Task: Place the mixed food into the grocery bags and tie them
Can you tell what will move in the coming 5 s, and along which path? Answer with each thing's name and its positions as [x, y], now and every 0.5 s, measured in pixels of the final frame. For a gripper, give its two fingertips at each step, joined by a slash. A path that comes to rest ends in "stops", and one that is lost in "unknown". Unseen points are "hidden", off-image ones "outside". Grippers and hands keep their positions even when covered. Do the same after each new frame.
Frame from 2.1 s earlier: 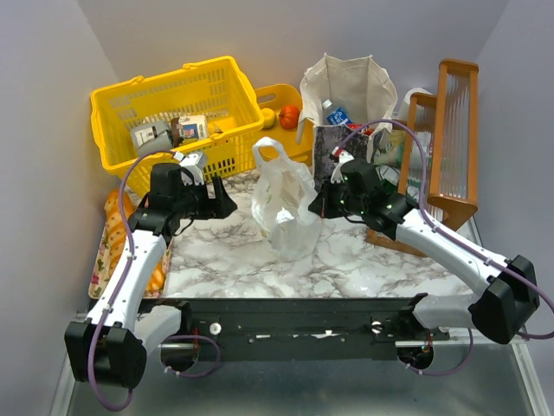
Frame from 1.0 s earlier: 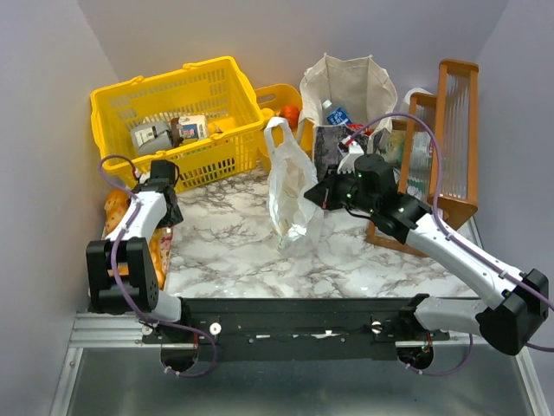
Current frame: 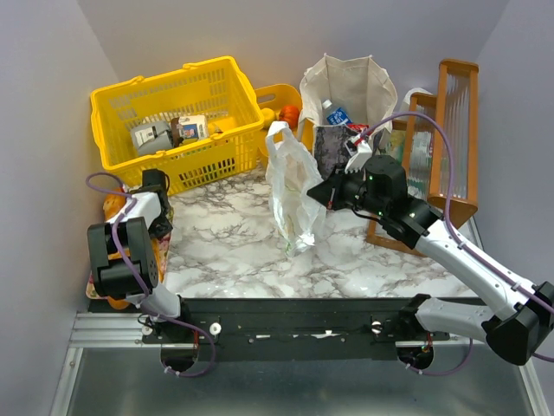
white plastic grocery bag: [296, 189] [296, 191] [297, 192] [297, 192] [297, 193] [296, 194] [293, 193] [291, 199] [294, 218] [292, 217] [279, 209]
braided bread: [149, 249] [157, 244] [164, 222] [215, 205] [278, 202] [298, 187] [293, 194] [291, 195] [296, 212] [296, 213] [282, 216]
robot's left gripper: [145, 245]/[158, 238] [155, 236]/[155, 236] [163, 207]/[163, 207] [218, 189]/[218, 189] [292, 205]/[292, 205] [304, 175]/[304, 175] [296, 194]/[296, 194] [279, 189]/[296, 197] [259, 207]/[279, 215] [258, 234]/[276, 234] [258, 208]/[258, 208]
robot's right gripper: [308, 192]/[308, 192] [310, 190]/[310, 190] [310, 191]/[310, 191] [309, 192]/[309, 192] [307, 191]/[307, 191] [308, 191]/[308, 191] [308, 190]/[308, 190] [306, 192]/[306, 192] [306, 194]/[306, 194] [306, 194]/[306, 194] [290, 204]/[290, 204]

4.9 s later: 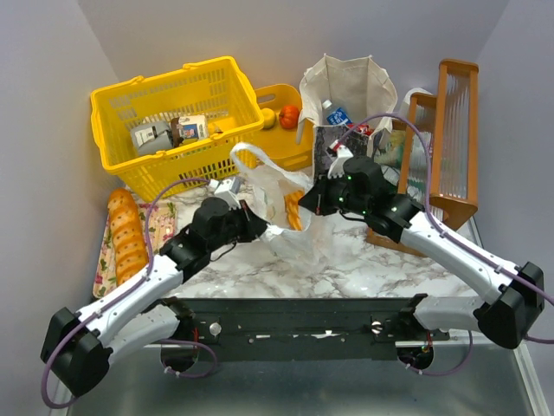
white plastic grocery bag: [287, 210] [246, 208] [213, 217] [206, 210] [204, 210] [202, 208] stops
braided bread: [294, 214] [234, 222] hidden hidden hidden hidden hidden hidden hidden hidden hidden
red-orange tomato: [289, 117] [289, 117] [289, 117] [289, 117] hidden [289, 117] [289, 115] hidden hidden [303, 173] [303, 172]
yellow lemon: [267, 118] [267, 118] [267, 118] hidden hidden [267, 117] [268, 114] hidden hidden hidden [281, 167]
small yellow tub: [282, 129] [282, 129] [282, 129] [282, 129] [282, 129] [283, 129] [284, 135] [283, 160] [281, 181] stops
robot's left gripper: [269, 223]/[269, 223] [226, 207]/[226, 207] [199, 209]/[199, 209] [180, 206]/[180, 206] [175, 206]/[175, 206] [172, 204]/[172, 204] [169, 201]/[169, 201] [170, 199]/[170, 199] [171, 199]/[171, 199] stops
robot's right gripper: [299, 201]/[299, 201] [268, 203]/[271, 202] [262, 187]/[285, 176] [261, 114]/[278, 109] [268, 134]/[282, 130] [279, 149]/[292, 146] [269, 177]/[281, 173] [258, 195]/[270, 190] [256, 215]/[269, 209] [278, 162]/[301, 154] [291, 169]/[313, 157]

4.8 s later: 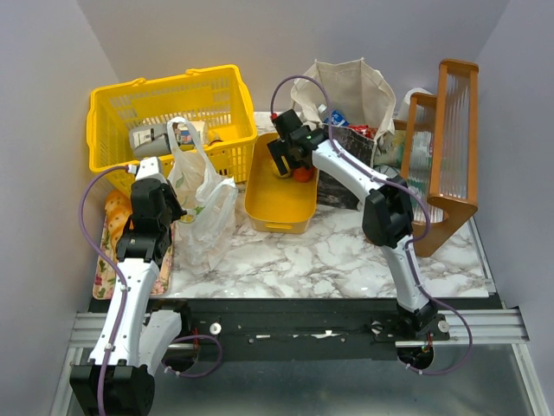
white plastic grocery bag: [202, 204] [203, 203] [205, 203] [210, 203] [214, 207] [216, 210] [214, 207] stops
red-orange tomato: [303, 172] [303, 173] [302, 174] [279, 159] [221, 162] [214, 187] [213, 198] hidden hidden hidden hidden
robot's left gripper: [175, 198]/[175, 198] [175, 198]/[175, 198] [176, 198]/[176, 198] [185, 195]/[185, 195] [196, 193]/[196, 193] [198, 192]/[198, 192] [198, 192]/[198, 192] [189, 193]/[189, 193] stops
robot's right gripper: [287, 168]/[310, 157] [293, 171]/[313, 159] [295, 171]/[312, 160] [273, 164]/[292, 150] [216, 157]/[231, 140] [204, 185]/[220, 171] [209, 188]/[226, 171] [259, 136]/[274, 129] [266, 176]/[286, 168] [275, 168]/[298, 162] [277, 169]/[290, 165]

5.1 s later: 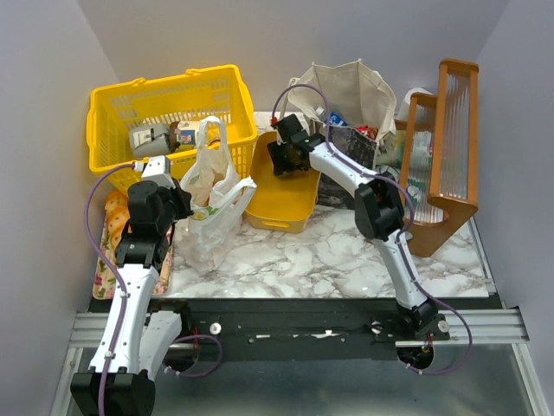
white plastic grocery bag: [213, 203] [213, 203] [213, 203] [213, 203] [212, 203] [212, 203] [211, 203] [215, 206] [227, 210] [238, 212] [238, 211]
yellow lemon: [282, 165] [248, 156] [209, 165] [205, 179] hidden hidden hidden hidden hidden hidden hidden
small yellow tub: [282, 182] [282, 182] [282, 182] [282, 182] [282, 182] [283, 180] [285, 165] [283, 144] [284, 140] stops
robot's left gripper: [189, 193]/[189, 193] [189, 193]/[189, 193] [190, 193]/[190, 193] [191, 193]/[191, 193] [190, 193]/[190, 193] [186, 194]/[186, 194] [186, 194]/[186, 194] [189, 194]/[189, 194] [198, 203]/[198, 203] [227, 202]/[227, 202] [227, 201]/[227, 201]
robot's right gripper: [277, 172]/[291, 167] [252, 169]/[264, 155] [209, 182]/[220, 169] [205, 195]/[221, 177] [221, 193]/[237, 176] [261, 222]/[276, 210] [266, 232]/[283, 224] [276, 185]/[295, 179] [293, 194]/[313, 188] [289, 193]/[306, 191] [275, 200]/[292, 194]

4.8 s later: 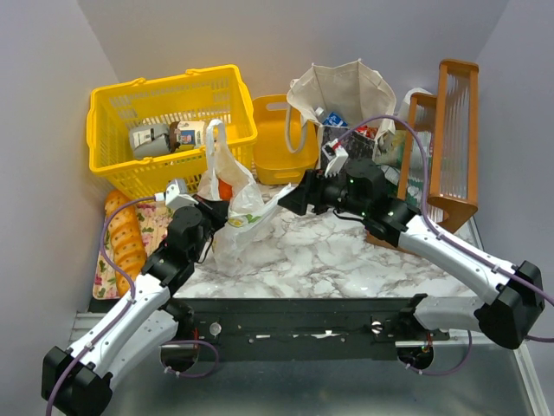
white plastic grocery bag: [239, 211] [237, 211] [252, 207] [270, 208] [280, 211] [277, 209] [274, 207] [281, 212] [290, 222] stops
red-orange tomato: [222, 191] [222, 191] [236, 199] hidden hidden hidden hidden hidden hidden hidden hidden
robot's left gripper: [227, 201]/[227, 201] [226, 201]/[226, 201] [213, 199]/[236, 193] [224, 181]/[251, 197] [224, 176]/[248, 198] [230, 167]/[249, 191] [238, 173]/[238, 173] [260, 198]/[260, 198] [262, 206]/[262, 206] [263, 214]/[263, 214] [263, 214]/[263, 214]
robot's right gripper: [280, 200]/[296, 196] [270, 198]/[282, 193] [288, 185]/[288, 185] [324, 183]/[324, 183] [328, 186]/[328, 186] [328, 184]/[328, 184] [327, 180]/[327, 180] [326, 163]/[331, 152] [300, 161]/[305, 127] [249, 198]/[241, 169] [240, 211]/[235, 188]

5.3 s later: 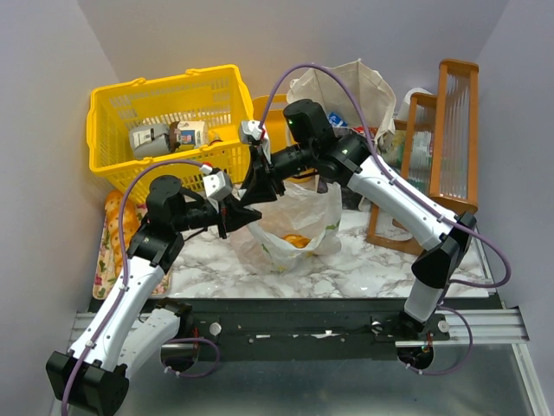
white plastic grocery bag: [288, 225] [290, 227] [294, 226] [297, 226] [296, 226] [292, 226] [287, 224] [287, 225] [286, 226] [285, 230] [285, 237]
robot's left gripper: [262, 215]/[262, 215] [247, 201]/[259, 224] [253, 188]/[264, 213] [266, 193]/[271, 218] [267, 198]/[272, 222] [274, 209]/[274, 209] [263, 199]/[263, 199] [262, 199]/[262, 199] [261, 198]/[261, 198] [235, 197]/[235, 197] [231, 210]/[231, 210]
robot's right gripper: [239, 205]/[238, 198] [245, 197]/[245, 197] [252, 199]/[252, 199] [254, 198]/[254, 198] [252, 196]/[252, 196] [253, 194]/[252, 193] [314, 180]/[312, 153] [325, 194]/[322, 170] [323, 197]/[323, 197] [340, 186]/[340, 186] [347, 200]/[347, 200]

